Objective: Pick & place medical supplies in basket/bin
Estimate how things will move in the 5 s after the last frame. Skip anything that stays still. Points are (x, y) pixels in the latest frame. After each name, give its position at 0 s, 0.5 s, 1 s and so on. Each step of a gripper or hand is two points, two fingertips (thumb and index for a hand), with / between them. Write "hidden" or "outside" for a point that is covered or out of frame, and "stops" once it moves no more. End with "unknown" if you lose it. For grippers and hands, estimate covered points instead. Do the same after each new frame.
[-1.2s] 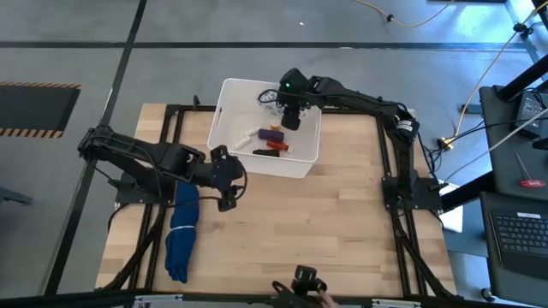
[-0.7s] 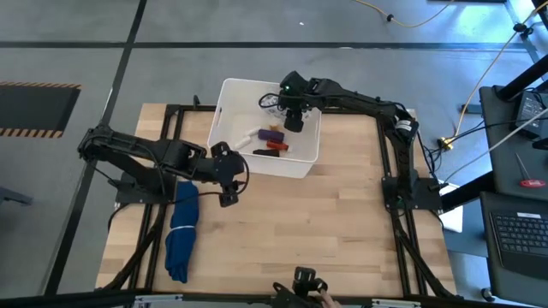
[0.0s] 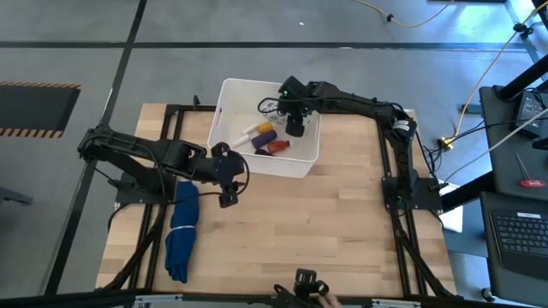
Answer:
robot's left gripper: (242, 171)/(244, 183) (242, 172)/(244, 184) (238, 157)/(241, 169) (206, 126)/(212, 136) (181, 117)/(188, 124) (179, 124)/(186, 129) (185, 133)/(192, 137) (186, 136)/(194, 139) (187, 136)/(195, 140) (188, 137)/(196, 142) (193, 142)/(200, 147)
robot's right gripper: (290, 119)/(292, 110) (290, 122)/(293, 107) (279, 96)/(287, 80) (298, 104)/(307, 88) (337, 122)/(346, 110) (340, 134)/(347, 123) (342, 137)/(349, 128) (342, 140)/(349, 131) (350, 136)/(358, 127) (357, 133)/(366, 125) (357, 133)/(368, 126)

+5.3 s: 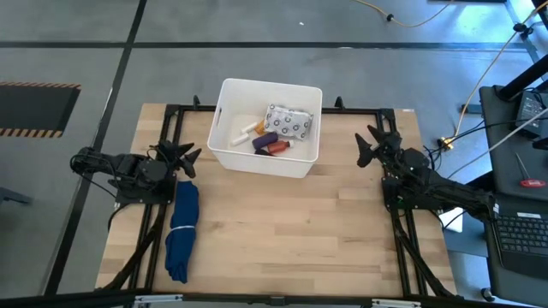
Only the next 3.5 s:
human hand: outside outside outside outside (541, 281)/(530, 273) (531, 274)/(517, 262) stops

